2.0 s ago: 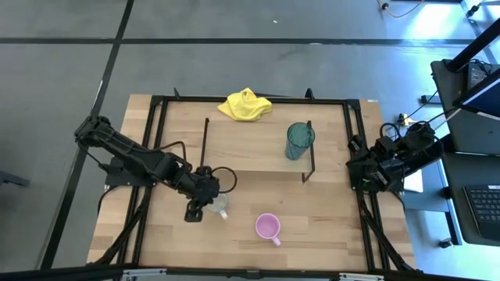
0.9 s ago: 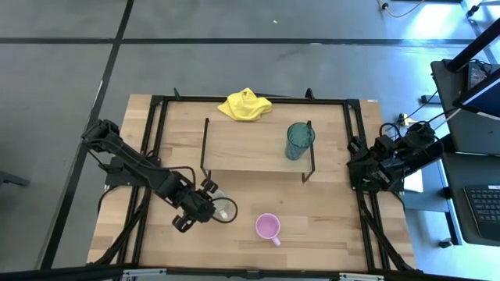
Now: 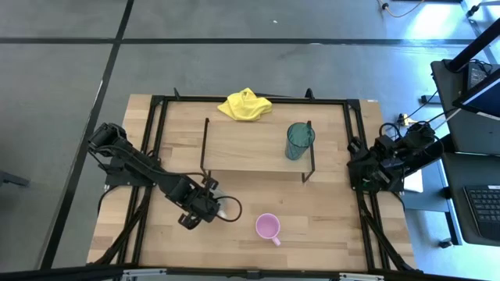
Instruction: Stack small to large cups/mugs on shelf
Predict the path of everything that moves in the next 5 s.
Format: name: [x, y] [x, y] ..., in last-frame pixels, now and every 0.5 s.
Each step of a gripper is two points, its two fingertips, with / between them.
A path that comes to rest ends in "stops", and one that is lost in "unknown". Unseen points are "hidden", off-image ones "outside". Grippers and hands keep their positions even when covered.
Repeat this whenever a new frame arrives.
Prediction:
white patterned mug: [218, 204] [216, 199] [216, 205] [235, 183] [249, 163] [250, 153] [252, 145] [255, 141] [255, 135] stops
robot's left gripper: [210, 204]/[206, 210] [208, 206]/[208, 207] [210, 212]/[210, 213] [217, 194]/[217, 194] [243, 162]/[242, 163] [242, 151]/[242, 151] [241, 152]/[240, 152] [245, 145]/[244, 145] [244, 143]/[244, 143] stops
robot's right gripper: [348, 166]/[347, 165] [349, 167]/[347, 166] [349, 167]/[348, 166] [349, 167]/[348, 165] [350, 165]/[349, 164] [356, 158]/[354, 157] [382, 123]/[380, 121] [370, 102]/[370, 101] [377, 89]/[378, 87] [414, 114]/[413, 111] [401, 47]/[402, 45]

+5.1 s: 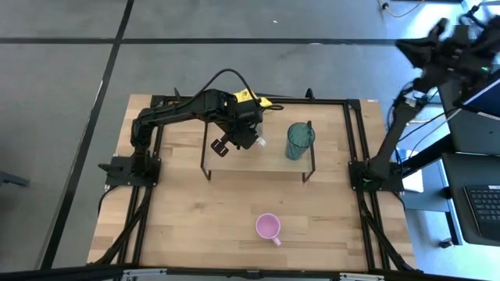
robot's right gripper: [394, 46]/[395, 44] [388, 79]/[388, 77] [473, 174]/[471, 171] [412, 198]/[410, 196] [321, 134]/[321, 132] [314, 71]/[314, 70] [302, 55]/[302, 54] [298, 54]/[298, 54] [279, 73]/[279, 73] [268, 91]/[268, 91] [265, 104]/[265, 104]

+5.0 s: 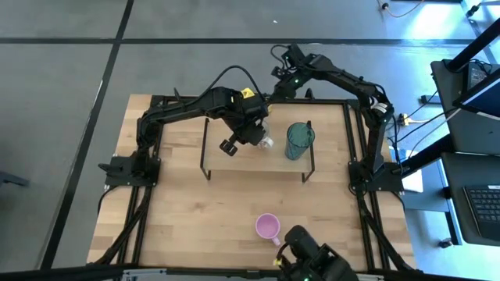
robot's left gripper: [252, 141]/[251, 141] [252, 141]/[251, 141] [252, 141]/[251, 141] [252, 141]/[251, 142] [252, 142]/[251, 145] [252, 144]/[251, 147] [249, 143]/[248, 146] [251, 140]/[249, 143] [240, 137]/[239, 140] [241, 134]/[241, 137] [239, 141]/[239, 141]
robot's right gripper: [265, 104]/[265, 104] [259, 118]/[259, 118] stops

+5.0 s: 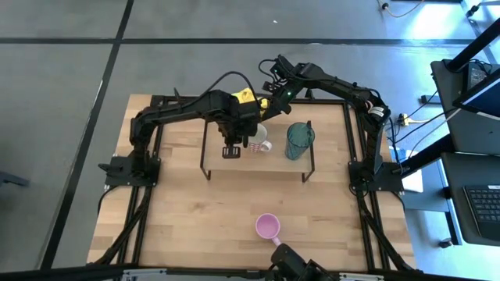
robot's left gripper: [239, 141]/[239, 141] [245, 140]/[245, 140] [245, 134]/[245, 134] [250, 127]/[250, 127] [251, 122]/[251, 122] [247, 131]/[247, 131] [249, 127]/[249, 127] [250, 131]/[250, 131] [246, 136]/[246, 136] [252, 139]/[252, 139] [252, 134]/[252, 134]
robot's right gripper: [260, 121]/[260, 121] [260, 121]/[260, 121] [263, 123]/[263, 123] [266, 125]/[266, 125] [268, 127]/[268, 127] [268, 124]/[268, 124] [267, 124]/[267, 124] [270, 126]/[270, 126] [272, 128]/[272, 128] [272, 127]/[271, 127] [272, 132]/[272, 132]

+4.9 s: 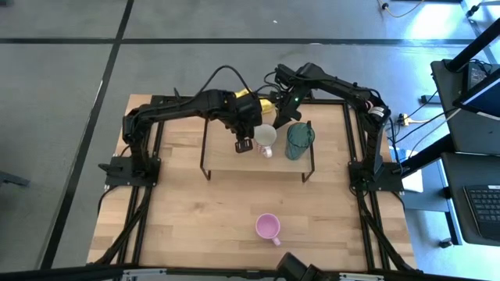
robot's left gripper: [252, 135]/[252, 135] [253, 131]/[253, 131] [250, 131]/[250, 131] [252, 134]/[252, 134] [255, 131]/[255, 131] [257, 130]/[257, 130] [253, 126]/[253, 126] [241, 115]/[241, 115] [241, 131]/[241, 131] [240, 164]/[240, 164] [239, 189]/[239, 189]
robot's right gripper: [272, 131]/[272, 131] [272, 134]/[272, 134] [272, 134]/[272, 134] [272, 134]/[272, 134] [274, 135]/[274, 135] [274, 135]/[274, 135] [272, 132]/[272, 132] [268, 97]/[268, 96] [266, 106]/[266, 106] [266, 147]/[266, 147] [281, 185]/[281, 185]

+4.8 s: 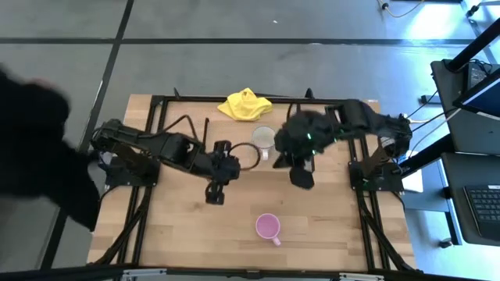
robot's left gripper: [237, 178]/[237, 178] [242, 223]/[242, 223] [251, 232]/[251, 232] [236, 182]/[236, 183] [209, 143]/[209, 143] [194, 141]/[194, 141] [192, 147]/[192, 147] [191, 150]/[191, 150] stops
robot's right gripper: [274, 168]/[274, 168] [290, 207]/[290, 207] [267, 242]/[267, 241] [270, 218]/[270, 217] [264, 205]/[264, 205] [279, 210]/[279, 210] [275, 219]/[283, 211] [273, 227]/[281, 219] [270, 220]/[278, 214] [272, 220]/[276, 217] [264, 223]/[266, 222]

